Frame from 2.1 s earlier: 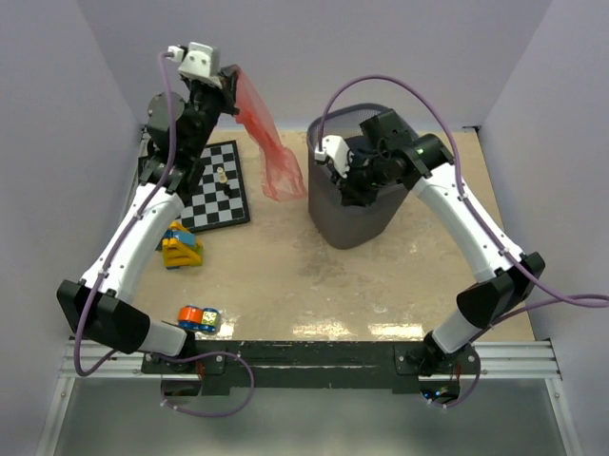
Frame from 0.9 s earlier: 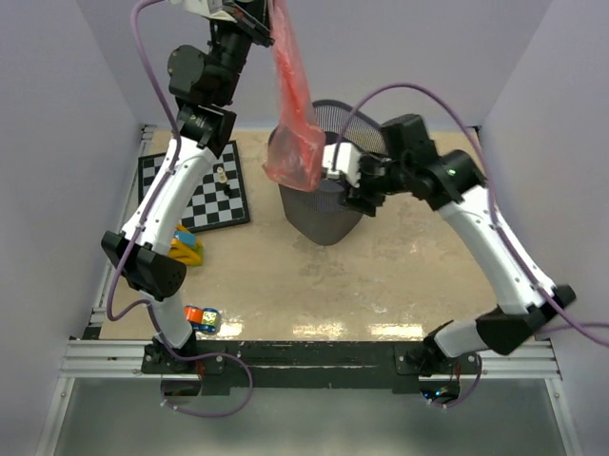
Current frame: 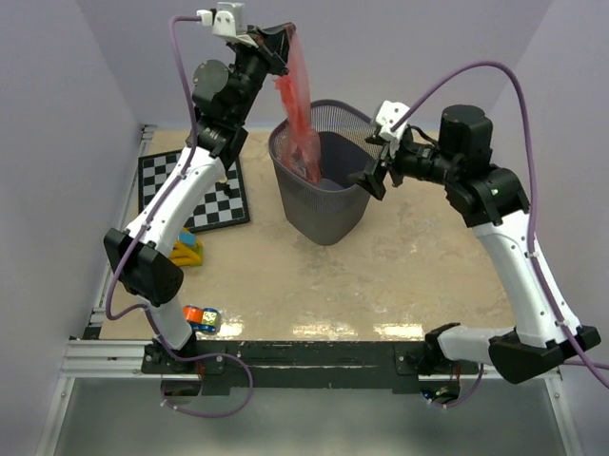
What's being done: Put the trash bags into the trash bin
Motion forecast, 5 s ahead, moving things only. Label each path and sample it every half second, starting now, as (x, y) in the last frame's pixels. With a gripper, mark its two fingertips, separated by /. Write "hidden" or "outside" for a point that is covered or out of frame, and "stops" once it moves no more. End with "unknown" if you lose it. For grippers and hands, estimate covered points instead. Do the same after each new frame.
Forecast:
red translucent trash bag: (299, 116) (301, 110) (304, 109) (316, 116) (340, 129) (333, 139) (336, 117) (344, 117) (346, 124) stops
robot's left gripper: (292, 24)/(292, 24) (285, 6)/(285, 6) (286, 3)/(286, 3) (285, 13)/(285, 13) (287, 73)/(287, 73) (283, 96)/(283, 96) (283, 87)/(283, 87) (293, 130)/(293, 130) (293, 147)/(293, 147) (280, 139)/(280, 139) (276, 147)/(276, 147)
robot's right gripper: (350, 174)/(366, 139) (324, 176)/(342, 138) (314, 156)/(332, 133) (349, 132)/(349, 132) (372, 120)/(372, 120) (363, 117)/(363, 117) (369, 105)/(369, 105) (368, 114)/(368, 113) (370, 129)/(374, 126) (379, 138)/(390, 131) (406, 96)/(424, 87)

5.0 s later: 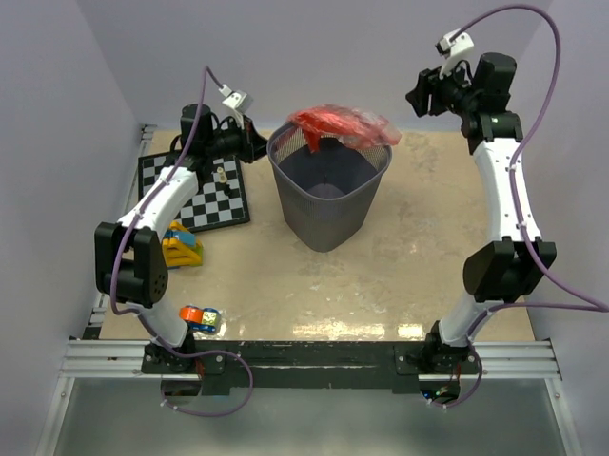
red translucent trash bag: (344, 127) (343, 127) (340, 127) (325, 127) (314, 134) (312, 139) (314, 137) (315, 137) (315, 146) (312, 158) (312, 162)
robot's left gripper: (276, 147)/(276, 147) (276, 142)/(276, 142) (275, 141)/(275, 141) (267, 138)/(267, 138) (262, 142)/(262, 142) (221, 125)/(239, 143) (297, 127)/(300, 154) (315, 159)/(313, 174) (318, 176)/(318, 176) (309, 208)/(309, 208) (310, 206)/(310, 206)
robot's right gripper: (406, 96)/(424, 87) (361, 117)/(374, 106) (360, 116)/(362, 114) (331, 134)/(331, 134) (334, 166)/(334, 166) (338, 176)/(338, 176) (336, 170)/(336, 170) (338, 166)/(338, 166) (349, 179)/(349, 179) (352, 209)/(352, 209) (361, 219)/(361, 215)

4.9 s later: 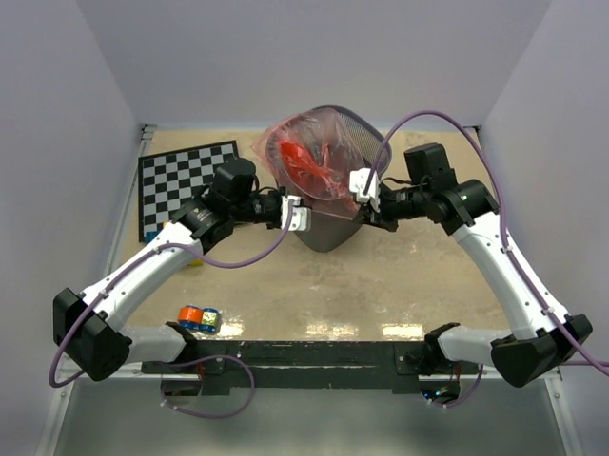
red translucent trash bag: (311, 162) (317, 159) (319, 157) (319, 156) (320, 155) (325, 154) (330, 153) (340, 151) stops
grey mesh trash bin: (330, 177) (333, 175) (335, 173) (336, 171) (337, 170) (337, 170) (338, 170) (339, 168) (340, 164) stops
robot's left gripper: (310, 208)/(310, 208) (307, 192)/(307, 192) (306, 186)/(306, 186) (305, 186)/(305, 186) (304, 185)/(304, 185) (303, 183)/(303, 183) (304, 182)/(304, 182) (309, 183)/(309, 183) (309, 184)/(309, 184) (297, 178)/(300, 185) (254, 154)/(269, 177)
robot's right gripper: (355, 220)/(355, 219) (366, 160)/(379, 142) (356, 151)/(370, 141) (351, 162)/(359, 158) (355, 152)/(369, 146) (352, 159)/(353, 158) (393, 138)/(393, 138) (413, 132)/(413, 132) (414, 140)/(414, 140) (405, 155)/(405, 155) (419, 124)/(432, 120)

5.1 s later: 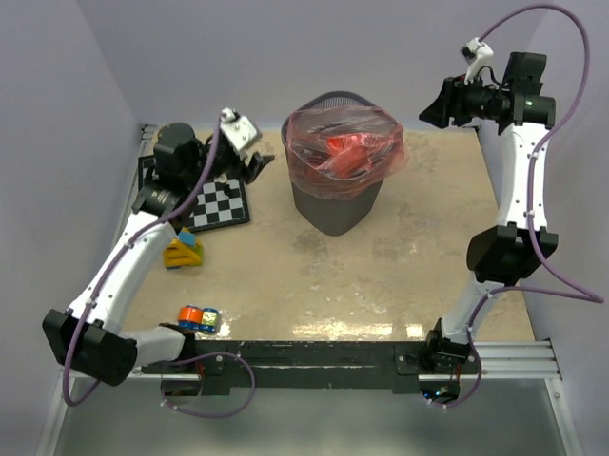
red translucent trash bag: (344, 150) (344, 150) (343, 155) (340, 182) (341, 196) stops
grey mesh trash bin: (339, 162) (339, 162) (338, 164) (335, 189) (335, 200) stops
robot's left gripper: (256, 132)/(273, 156) (243, 103)/(262, 107) (272, 130)/(287, 136) (279, 148)/(291, 154) (238, 116)/(256, 127) (282, 130)/(295, 142) (291, 152)/(299, 161) (293, 162)/(297, 166) (293, 151)/(293, 151) (278, 149)/(285, 154) (287, 164)/(292, 168)
robot's right gripper: (419, 117)/(433, 111) (399, 111)/(407, 110) (372, 153)/(378, 153) (376, 178)/(383, 178) (424, 138)/(438, 136) (390, 142)/(405, 131) (389, 149)/(402, 137) (388, 150)/(401, 138) (384, 155)/(395, 141) (383, 147)/(393, 134) (384, 146)/(394, 132)

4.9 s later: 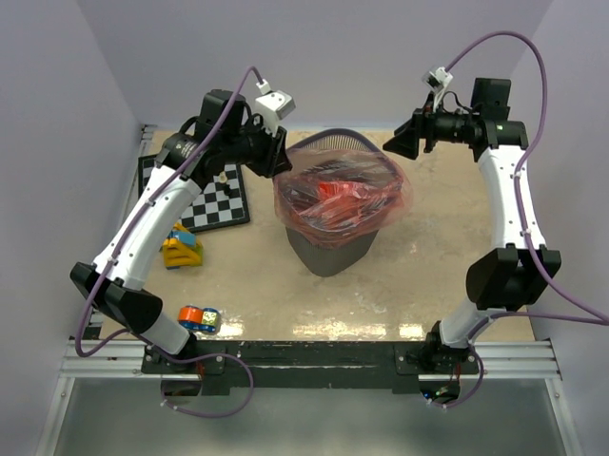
red translucent trash bag: (341, 196) (341, 196) (341, 196) (341, 196) (339, 195) (338, 192) (336, 190) (332, 186) stops
robot's left gripper: (287, 162)/(292, 166) (291, 167)/(291, 167) (282, 159)/(290, 164) (278, 166)/(288, 172) (285, 161)/(285, 161) (279, 155)/(279, 155) (279, 147)/(279, 147) (256, 144)/(256, 144) (262, 149)/(262, 149) (261, 149)/(261, 149) (268, 153)/(268, 153)
robot's right gripper: (384, 146)/(394, 133) (384, 146)/(394, 133) (384, 146)/(395, 133) (382, 146)/(394, 133) (381, 147)/(391, 133) (335, 154)/(341, 132) (335, 150)/(339, 137) (338, 139)/(339, 136) (333, 129)/(334, 126) (334, 126)/(335, 126) (341, 117)/(341, 116)

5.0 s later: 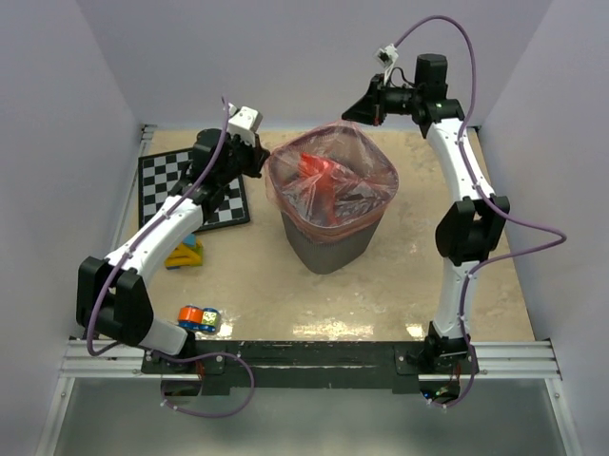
red translucent trash bag: (331, 181) (332, 183) (332, 184) (332, 184) (330, 184) (326, 183) (325, 184) (325, 183) (327, 183) (328, 176) (329, 169)
grey mesh trash bin: (331, 199) (331, 199) (331, 199) (331, 199) (329, 198) (325, 198) (324, 198) (326, 197) (327, 197) (328, 190) (329, 183)
robot's left gripper: (268, 152)/(268, 152) (273, 157)/(273, 157) (279, 166)/(279, 166) (280, 169)/(280, 169) (278, 169)/(278, 169) (276, 168)/(276, 168) (281, 175)/(281, 175) (286, 184)/(286, 184) (246, 188)/(257, 199) (270, 211)/(278, 232) (287, 213)/(288, 217)
robot's right gripper: (341, 116)/(341, 116) (339, 131)/(339, 131) (397, 138)/(406, 136) (403, 199)/(410, 178) (389, 201)/(394, 177) (386, 192)/(386, 192) (383, 206)/(383, 206) (380, 207)/(380, 207) (397, 215)/(408, 190) (380, 222)/(381, 202) (360, 220)/(361, 215)

